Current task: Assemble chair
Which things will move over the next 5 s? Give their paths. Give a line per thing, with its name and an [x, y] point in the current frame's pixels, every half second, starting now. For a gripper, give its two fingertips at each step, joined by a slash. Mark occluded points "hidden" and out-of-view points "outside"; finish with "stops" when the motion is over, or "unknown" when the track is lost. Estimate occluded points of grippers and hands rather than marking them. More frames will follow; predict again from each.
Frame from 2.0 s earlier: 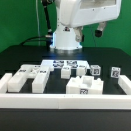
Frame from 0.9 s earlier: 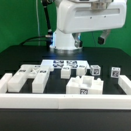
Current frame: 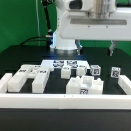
white chair seat: [85, 86] [85, 86] [85, 86] [85, 86] [85, 86] [85, 86] [85, 86] [93, 87] [101, 88] [107, 89] [106, 89]
gripper: [83, 54]/[106, 55] [85, 73]/[108, 74] [87, 76]/[110, 77] [88, 85]/[110, 85] [92, 87]/[106, 87] [99, 87]/[100, 87] [99, 87]/[100, 87] [106, 87]/[107, 87] [120, 90]/[121, 90] [117, 90]/[121, 90] [104, 81]/[124, 81]

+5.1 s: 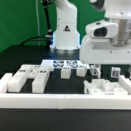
gripper: [103, 79]/[125, 79] [98, 70]/[120, 70] [92, 66]/[113, 67] [80, 63]/[100, 64] [74, 63]/[93, 65] [72, 63]/[90, 65] [70, 63]/[88, 64] [71, 64]/[89, 64] [73, 66]/[91, 67] [75, 67]/[93, 68] [75, 69]/[93, 70]

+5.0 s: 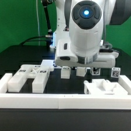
white chair leg: [82, 70] [82, 70] [81, 70] [81, 66] [82, 62] [84, 60] [88, 59] [89, 62] [97, 62] [105, 61] [113, 62]
white chair leg: [66, 72] [64, 72] stops
gripper: [75, 69]/[93, 70] [73, 69]/[91, 70] [75, 70]/[86, 71] [77, 70]/[84, 70] [78, 59]/[87, 60] [79, 61]/[88, 61] [83, 58]/[93, 58] [84, 59]/[94, 59] [98, 51]/[109, 51] [99, 51]/[110, 51] [106, 54]/[118, 54]

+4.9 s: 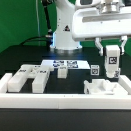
white chair leg: [112, 61] [116, 65] [119, 70] [120, 73] [121, 76] [121, 78] [121, 78] [120, 78] stops
gripper: [106, 55]/[118, 54] [108, 61]/[119, 60] [115, 64]/[126, 64] [115, 66]/[126, 66] [116, 70]/[127, 69] [116, 73]/[126, 72] [116, 74]/[126, 73] [109, 74]/outside [108, 66]/outside [108, 66]/outside [105, 69]/[128, 67]

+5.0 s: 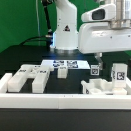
white chair seat: [104, 89] [104, 89] [104, 89] [104, 89] [105, 89] [107, 89] stops
white chair leg: [119, 78] [119, 78] [120, 78] [119, 77] [120, 77] [122, 78] [124, 78] stops
gripper: [105, 69]/[128, 67] [109, 71]/[129, 70] [114, 71]/[125, 70] [114, 71]/[125, 71] [116, 71]/[127, 71] [117, 70]/[127, 72] [118, 70]/[130, 72] [112, 70]/outside [113, 72]/outside [115, 72]/outside [119, 72]/[128, 71]

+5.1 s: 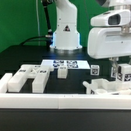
white chair seat: [108, 89] [109, 89] [111, 88] stops
gripper: [119, 72]/[128, 71] [119, 72]/[129, 72] [120, 72]/outside [122, 72]/outside [118, 71]/outside [115, 71]/outside [115, 72]/outside [117, 72]/outside [122, 72]/outside [121, 71]/outside [121, 71]/[130, 72]

